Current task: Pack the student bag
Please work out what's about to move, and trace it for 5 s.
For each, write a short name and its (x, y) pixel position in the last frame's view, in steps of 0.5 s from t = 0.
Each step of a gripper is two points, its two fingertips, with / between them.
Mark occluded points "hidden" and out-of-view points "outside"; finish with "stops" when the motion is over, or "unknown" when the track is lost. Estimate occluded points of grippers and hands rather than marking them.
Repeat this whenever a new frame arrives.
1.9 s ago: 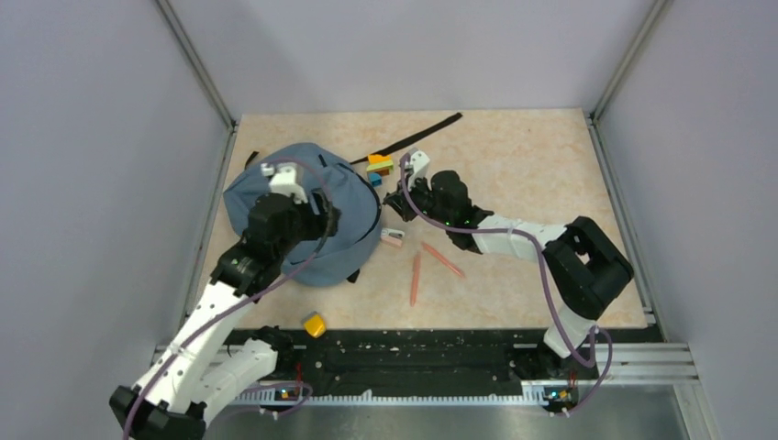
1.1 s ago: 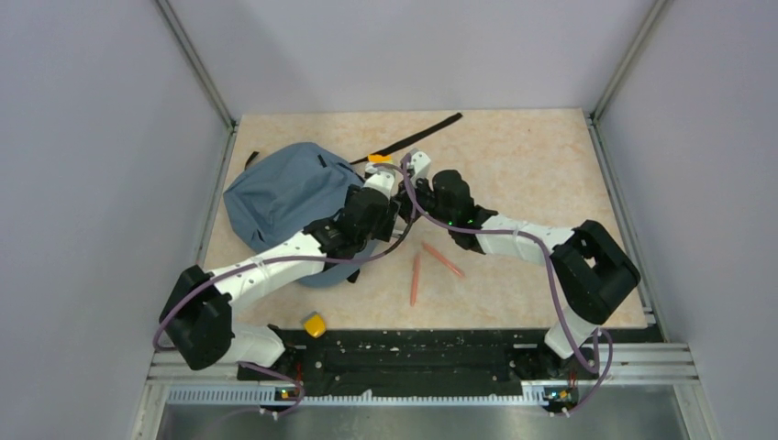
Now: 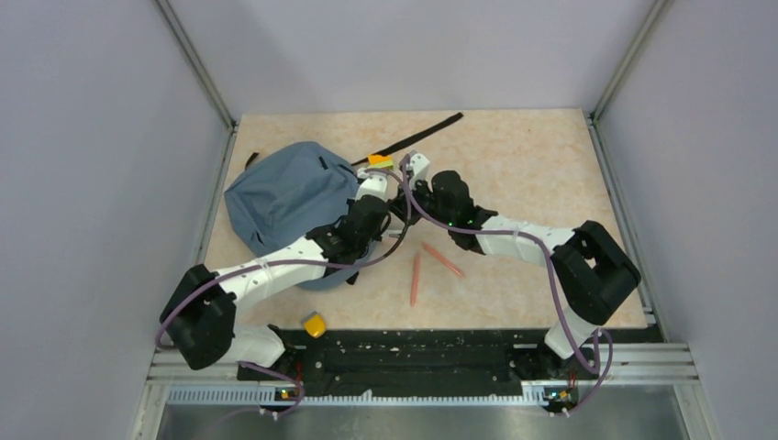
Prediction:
robot's left gripper: (369, 217)/(369, 217) (361, 229)/(361, 229) (341, 246)/(341, 246) (340, 248)/(340, 248) (342, 250)/(342, 250) (340, 252)/(340, 252) (340, 253)/(340, 253) (340, 253)/(340, 253) (340, 257)/(340, 257) stops
robot's right gripper: (386, 204)/(387, 204) (379, 205)/(379, 205) (373, 186)/(374, 186) (381, 254)/(390, 238) (366, 266)/(374, 247) (346, 256)/(354, 239) (352, 242)/(352, 242) (358, 229)/(358, 229) (383, 205)/(383, 205) (387, 223)/(397, 216) (361, 228)/(369, 216)

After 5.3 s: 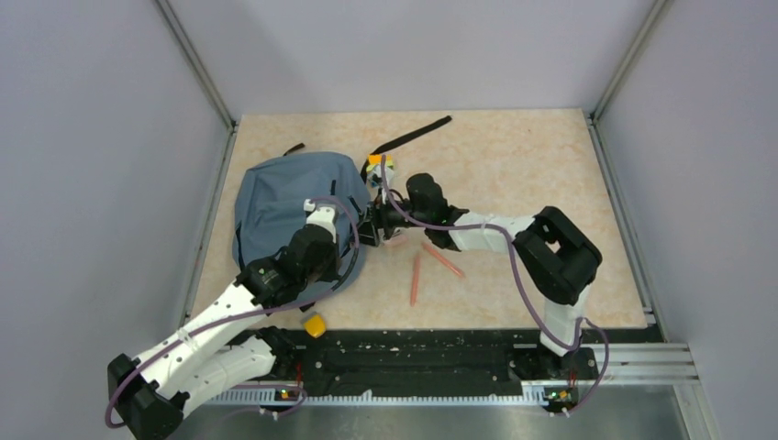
robot's left gripper: (340, 262)/(340, 262) (339, 262)/(342, 262) (340, 255)/(362, 260) (349, 260)/(349, 260) stops
robot's right gripper: (347, 239)/(355, 227) (343, 232)/(343, 232) (359, 238)/(359, 238) (362, 234)/(363, 234) (379, 205)/(379, 205) (369, 229)/(385, 222) (356, 242)/(370, 238) (349, 236)/(365, 230) (357, 233)/(364, 230) (359, 234)/(370, 230) (354, 239)/(368, 233)

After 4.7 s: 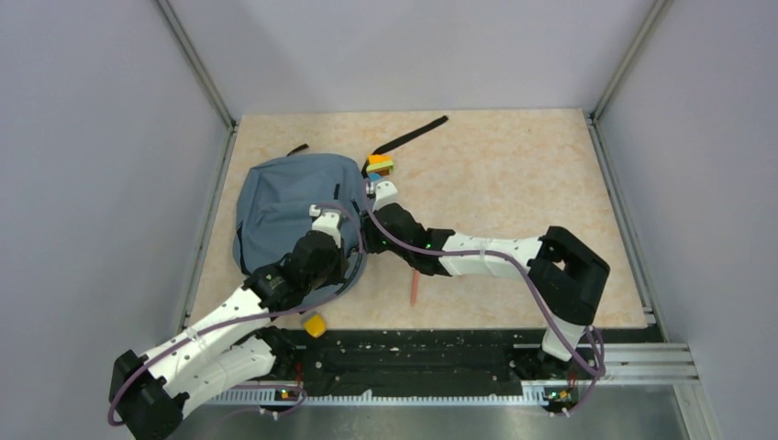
robot's left gripper: (347, 264)/(347, 264) (347, 266)/(347, 266) (346, 266)/(346, 266) (347, 266)/(347, 266) (347, 266)/(347, 266) (352, 260)/(352, 260) (352, 260)/(352, 260) (352, 259)/(352, 259) (341, 261)/(360, 264) (302, 238)/(333, 229) (271, 230)/(292, 205)
robot's right gripper: (359, 234)/(367, 231) (360, 247)/(378, 237) (364, 259)/(374, 241) (354, 268)/(359, 255) (359, 255)/(359, 254) (367, 228)/(368, 227) (377, 209)/(377, 209) (368, 203)/(368, 203) (372, 193)/(395, 176) (386, 209)/(412, 192) (387, 216)/(411, 195)

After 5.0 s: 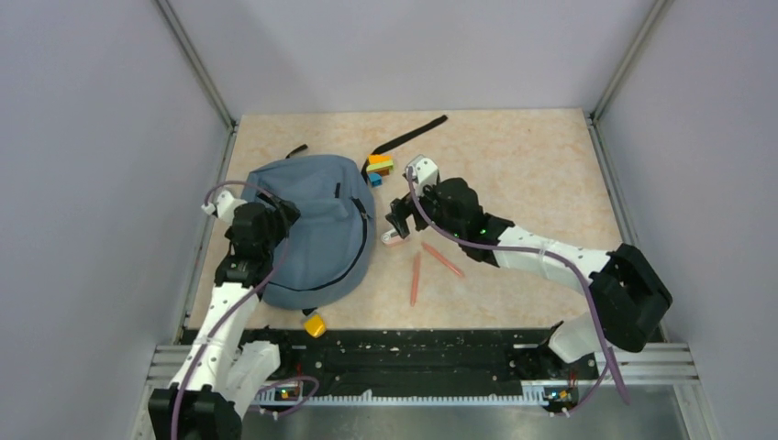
blue-grey backpack: (306, 231) (306, 231) (306, 231) (306, 231) (306, 231) (308, 231) (310, 231) (314, 230) (317, 229) (322, 224) (326, 220)
robot's left gripper: (270, 229)/(291, 204) (283, 207)/(309, 190) (324, 188)/(348, 186) (329, 187)/(344, 188) (336, 182)/(347, 184) (339, 185)/(339, 185) (322, 184)/(322, 184) (285, 197)/(285, 197) (247, 210)/(247, 210) (261, 217)/(268, 213) (274, 234)/(295, 221)
robot's right gripper: (388, 215)/(412, 194) (375, 207)/(398, 191) (358, 225)/(379, 213) (355, 225)/(376, 214) (355, 225)/(375, 215) (356, 225)/(374, 216) (364, 216)/(365, 216) (371, 216)/(372, 215) (372, 214)/(373, 214) (374, 192)/(375, 192) (371, 185)/(392, 172)

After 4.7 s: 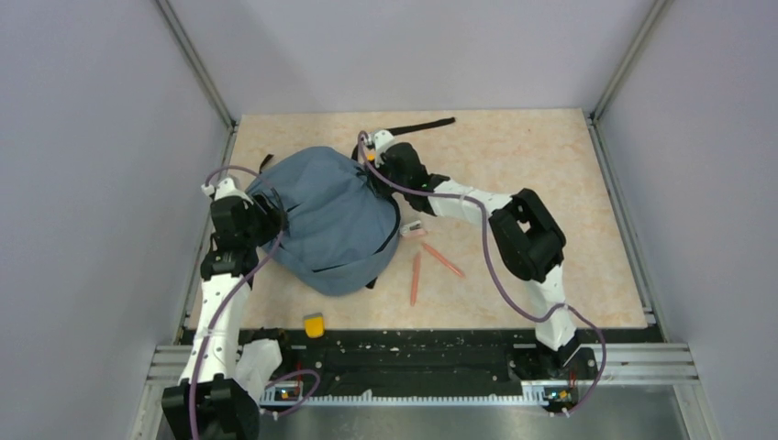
blue-grey backpack: (326, 220) (327, 220) (327, 220) (316, 221) (300, 226) (303, 228) (303, 230) (303, 230) (303, 230) (302, 232) (302, 238)
robot's left gripper: (266, 225)/(284, 213) (277, 233)/(298, 221) (280, 232)/(300, 222) (286, 221)/(286, 221) (284, 242)/(287, 240) (258, 219)/(287, 207) (253, 222)/(280, 214) (263, 224)/(290, 218) (268, 229)/(279, 227) (264, 227)/(264, 227) (273, 228)/(273, 228)
robot's right gripper: (368, 183)/(378, 177) (387, 193)/(411, 183) (382, 230)/(404, 222) (371, 219)/(371, 219) (345, 191)/(356, 184) (363, 185)/(385, 172) (360, 198)/(382, 186) (357, 197)/(378, 184) (360, 212)/(381, 199) (368, 219)/(391, 207) (327, 214)/(349, 199)

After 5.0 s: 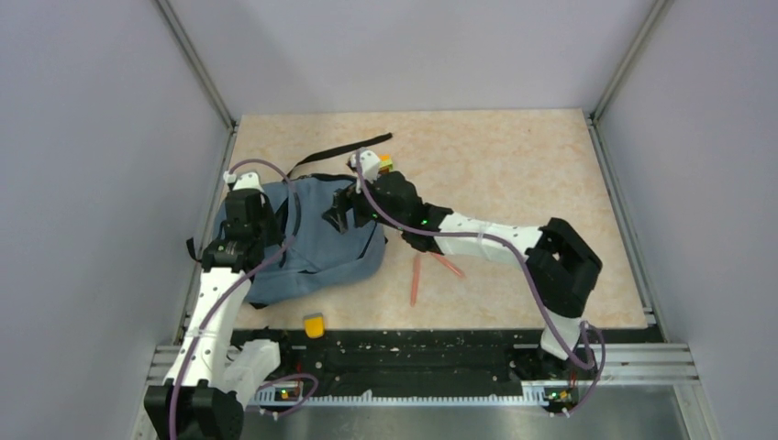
robot's left gripper: (273, 228)/(273, 228) (277, 227)/(277, 227) (274, 227)/(274, 227) (267, 217)/(287, 211) (276, 215)/(276, 215) stops
robot's right gripper: (323, 214)/(344, 199) (288, 220)/(308, 205) (306, 218)/(308, 217) (313, 221)/(313, 221) (316, 222)/(316, 222) (321, 226)/(339, 214) (352, 262)/(374, 247) (317, 332)/(341, 310) (322, 329)/(351, 307) (352, 275)/(378, 262) (315, 329)/(345, 307)

